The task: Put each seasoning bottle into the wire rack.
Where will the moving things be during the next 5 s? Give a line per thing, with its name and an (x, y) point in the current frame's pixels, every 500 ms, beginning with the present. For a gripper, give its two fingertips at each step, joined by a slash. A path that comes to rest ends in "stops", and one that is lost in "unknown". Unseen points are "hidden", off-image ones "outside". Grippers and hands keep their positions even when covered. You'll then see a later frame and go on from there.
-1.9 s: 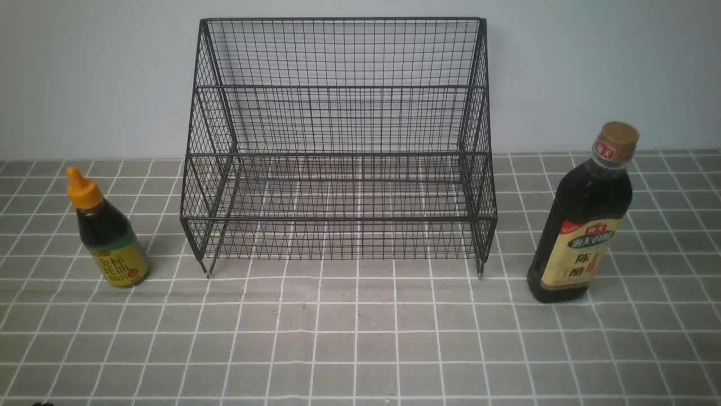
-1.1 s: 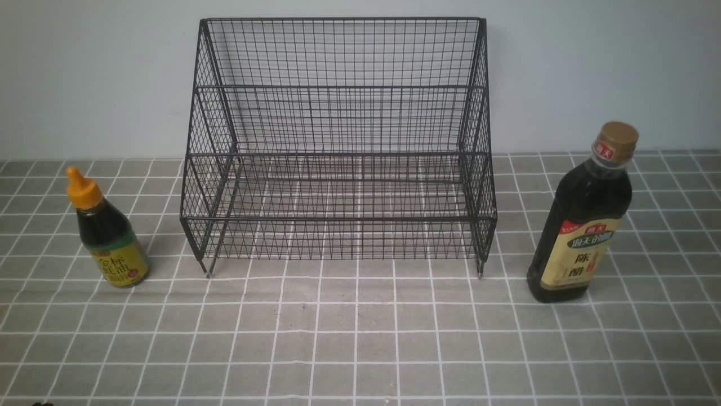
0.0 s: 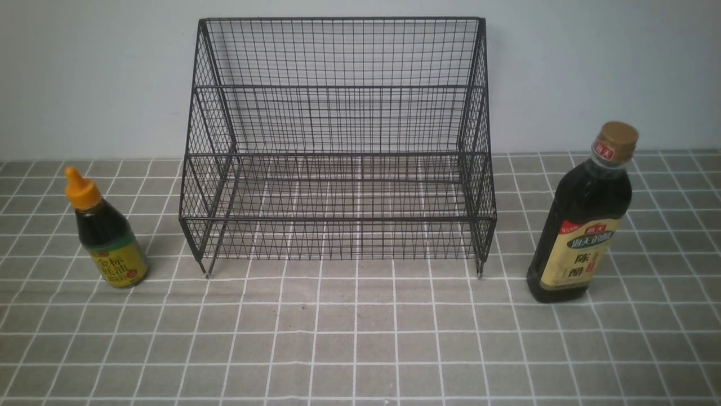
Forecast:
small sauce bottle with orange cap: (109, 232) (109, 232) (109, 232) (114, 226) (124, 211) (119, 141) (195, 143) (229, 182) (233, 194) stops
robot's left gripper: outside (43, 203)/(80, 199) (18, 146)/(84, 135) (66, 194)/(114, 187) (94, 184)/(125, 181) (71, 71)/(108, 74) (195, 74)/(229, 83) (227, 139)/(255, 147) (218, 148)/(248, 154) (207, 123)/(238, 129) (172, 157)/(172, 157)

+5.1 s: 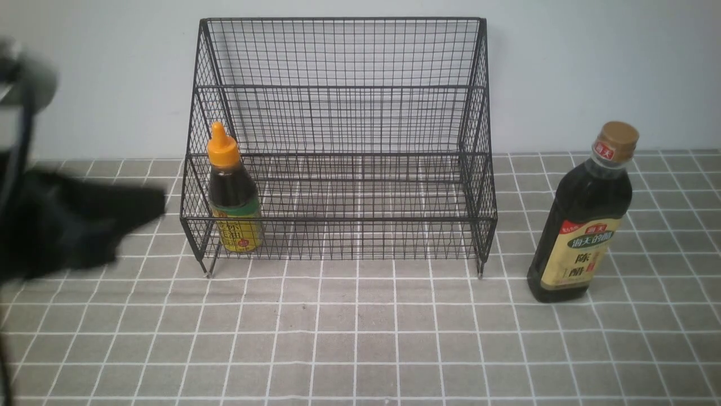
robot's left gripper: (154, 194)/(154, 194) (60, 308)/(60, 308) outside (23, 389)/(23, 389) outside stops
robot's right gripper: outside outside outside outside outside outside outside outside outside (650, 83)/(687, 85) (561, 135)/(611, 129)

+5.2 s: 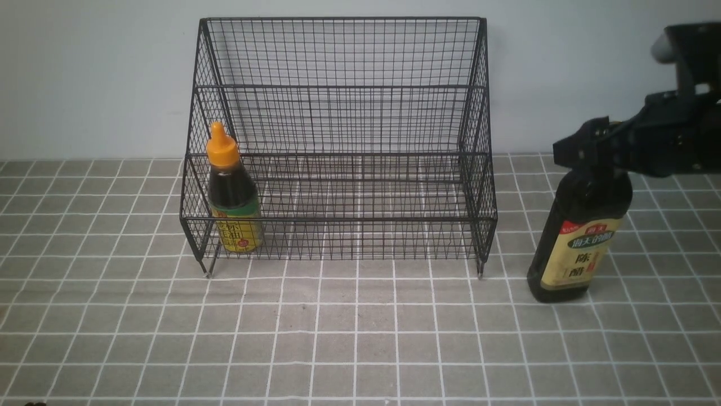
tall vinegar bottle with brown cap: (584, 220) (596, 142) (590, 86) (508, 122) (441, 152) (431, 160) stops
robot's right gripper: (558, 154)/(606, 147) (575, 143)/(601, 137) outside outside (422, 91)/(446, 86) (405, 77)/(449, 76) outside outside outside outside outside

